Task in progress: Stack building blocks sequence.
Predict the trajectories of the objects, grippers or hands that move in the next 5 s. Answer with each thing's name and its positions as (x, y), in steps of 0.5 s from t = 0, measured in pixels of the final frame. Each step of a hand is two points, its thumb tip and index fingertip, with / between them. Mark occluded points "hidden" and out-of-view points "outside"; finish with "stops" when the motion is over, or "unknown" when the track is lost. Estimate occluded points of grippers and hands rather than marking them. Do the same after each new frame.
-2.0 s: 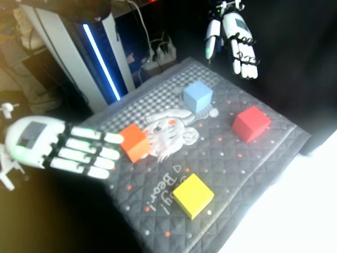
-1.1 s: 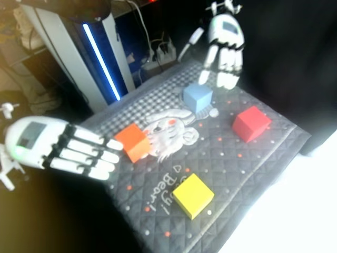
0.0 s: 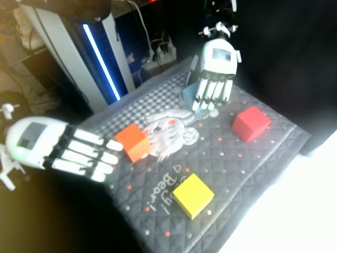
light blue cube: (197, 97) (198, 96) (199, 96) (202, 92) (226, 83) (250, 90) (256, 98) (257, 104) (258, 109) stops
left robot hand: (86, 138)/(122, 148) (86, 138)/(122, 148) (86, 138)/(122, 148) (86, 138)/(122, 148) (87, 138)/(123, 148) (88, 139)/(124, 149) (88, 139)/(124, 150) (88, 139)/(123, 150) (88, 140)/(123, 151) (88, 130)/(127, 133) (88, 118)/(131, 111)
right robot hand: (186, 86)/(195, 110) (188, 86)/(197, 110) (189, 86)/(199, 110) (192, 82)/(203, 107) (214, 70)/(233, 97) (234, 82)/(265, 105) (238, 90)/(275, 113) (239, 96)/(278, 121) (239, 101)/(282, 128) (221, 85)/(261, 101) (197, 64)/(233, 64)

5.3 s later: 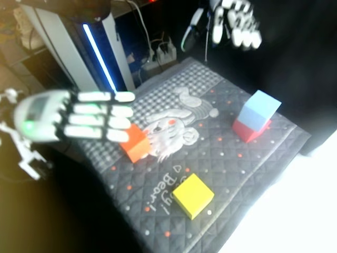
orange cube: (133, 143) (133, 143) (133, 143) (133, 143) (134, 143) (148, 145) (172, 153) (183, 167) (194, 180) (198, 187) (199, 189)
left robot hand: (88, 110)/(134, 97) (104, 120)/(150, 110) (119, 130)/(165, 123) (120, 132)/(160, 134) (122, 133)/(157, 140) (132, 133)/(172, 139) (152, 138)/(200, 144) (164, 153)/(211, 164) (175, 167)/(222, 184) (180, 173)/(226, 193) (178, 173)/(227, 193)
right robot hand: (183, 51)/(216, 43) (187, 53)/(226, 50) (192, 56)/(236, 57) (193, 57)/(235, 60) (194, 58)/(235, 63) (193, 59)/(233, 65) (192, 59)/(232, 67) (191, 60)/(231, 69) stops

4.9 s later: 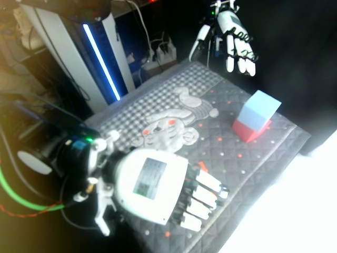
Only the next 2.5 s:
left robot hand: (179, 174)/(226, 195) (175, 170)/(229, 186) (170, 167)/(232, 177) (168, 147)/(238, 145) (126, 102)/(195, 84) (83, 105)/(131, 93)
right robot hand: (190, 61)/(230, 72) (190, 60)/(229, 71) (190, 60)/(229, 71) (190, 60)/(230, 71) (192, 58)/(234, 65) (189, 42)/(257, 46)

